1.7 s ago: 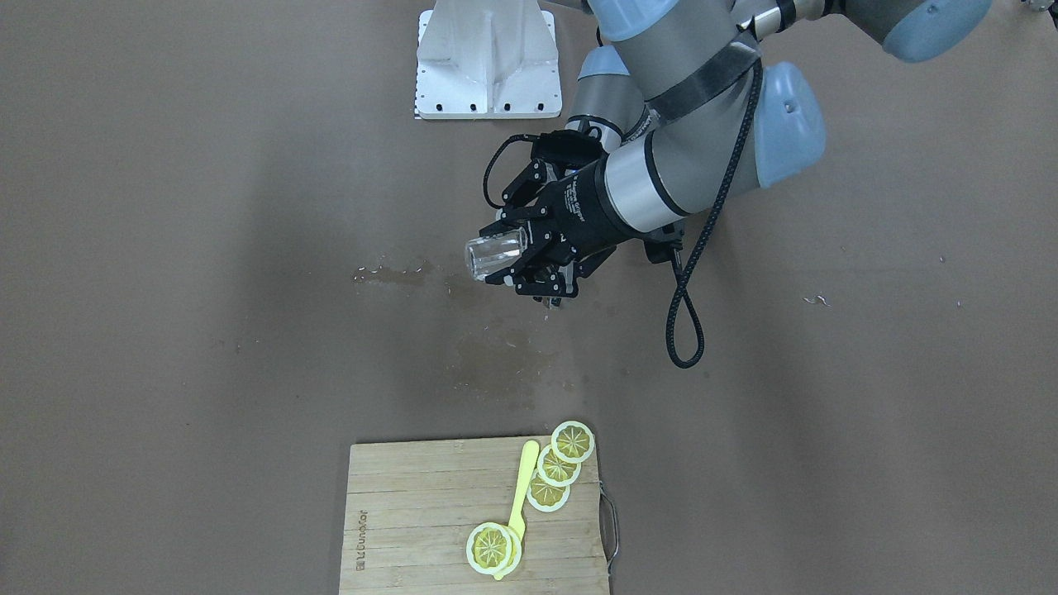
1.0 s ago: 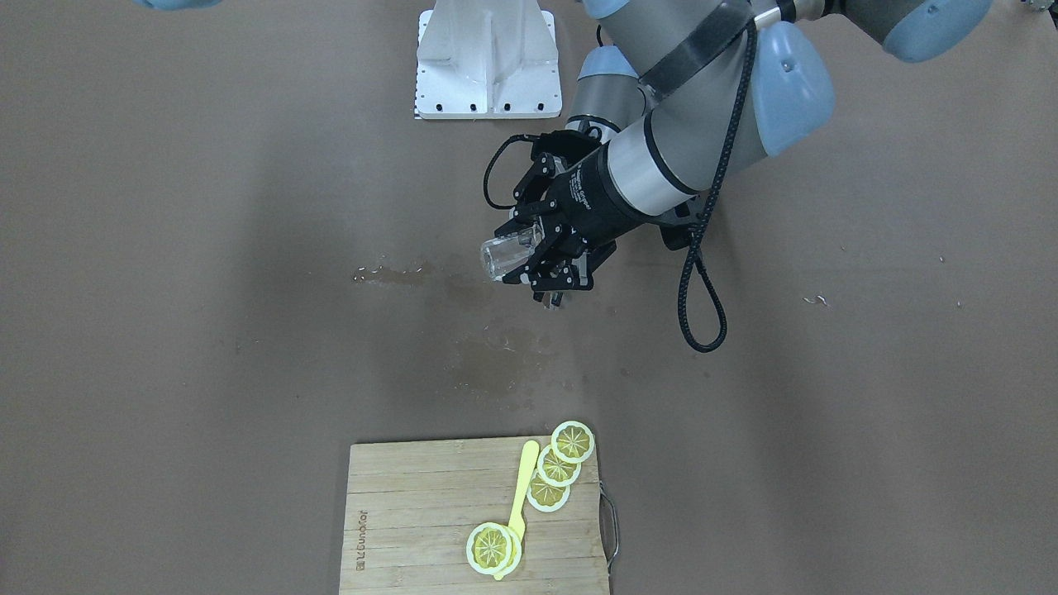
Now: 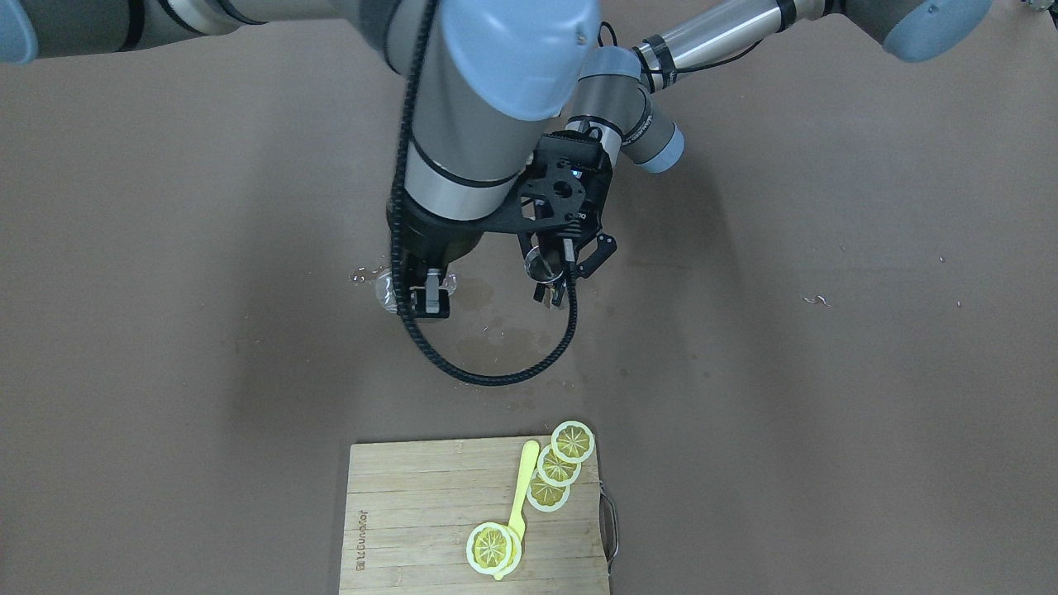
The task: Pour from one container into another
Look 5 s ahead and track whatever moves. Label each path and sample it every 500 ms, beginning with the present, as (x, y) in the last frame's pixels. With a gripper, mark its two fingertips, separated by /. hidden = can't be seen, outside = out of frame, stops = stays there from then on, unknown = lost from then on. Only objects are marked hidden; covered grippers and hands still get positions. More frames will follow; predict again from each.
clear glass measuring cup: (410, 288) (354, 272) (298, 256) (243, 244) (200, 250) (156, 257) (137, 267) (136, 281) (136, 294) stops
steel jigger: (547, 276) (562, 271) (577, 266) (601, 262) (677, 267) (753, 272) (811, 268) (855, 256) (899, 245) (913, 213) (917, 194)
robot's left gripper: (553, 309)/(539, 305) (554, 309)/(539, 306) (566, 310)/(551, 307) (597, 294)/(582, 290) (661, 291)/(646, 287) (759, 303)/(743, 300) (829, 301)/(812, 298) (891, 273)/(875, 270) (902, 274)/(886, 271) (892, 228)/(878, 226) (930, 220)/(916, 219)
robot's right gripper: (411, 261)/(414, 304) (307, 252)/(306, 294) (263, 242)/(261, 281) (256, 234)/(255, 270) (194, 220)/(193, 252) (157, 242)/(156, 270) (147, 263)/(146, 291) (146, 278)/(145, 305) (144, 281)/(143, 308) (145, 283)/(143, 310) (146, 282)/(143, 318)

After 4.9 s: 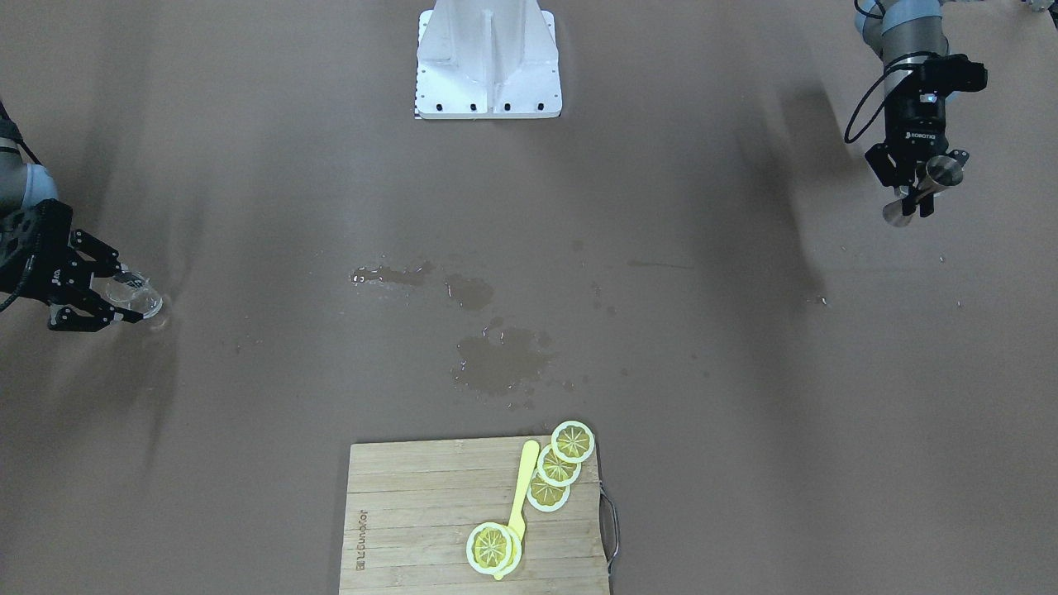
steel jigger: (922, 190) (904, 204) (885, 218) (869, 230) stops
robot's left gripper: (925, 217)/(911, 216) (922, 229)/(910, 230) (895, 245)/(884, 246) (879, 252)/(868, 253) (877, 252)/(864, 254) (892, 243)/(848, 248) (931, 222)/(878, 228) (939, 203)/(885, 207) (929, 178)/(865, 188) (864, 173)/(796, 182) (925, 208)/(847, 211)
robot's right gripper: (146, 285)/(144, 314) (145, 278)/(142, 327) (155, 281)/(150, 336) (162, 278)/(155, 334) (169, 278)/(162, 334) (166, 286)/(152, 346) (114, 346)/(69, 413) (25, 399)/outside outside outside outside

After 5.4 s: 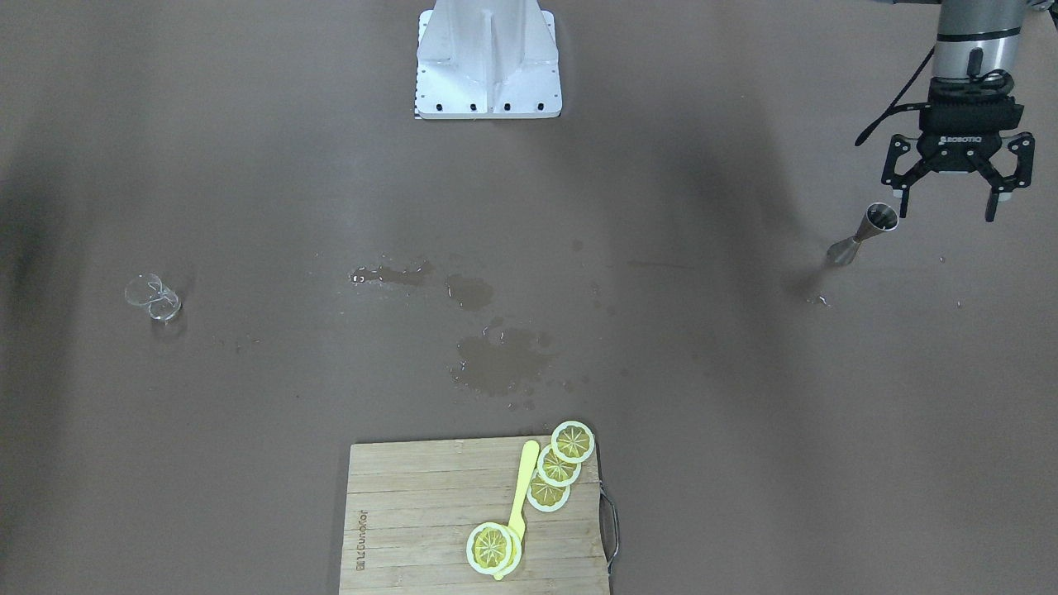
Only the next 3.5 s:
robot's left gripper: (990, 222)/(909, 218) outside/(999, 217) outside outside outside outside outside outside

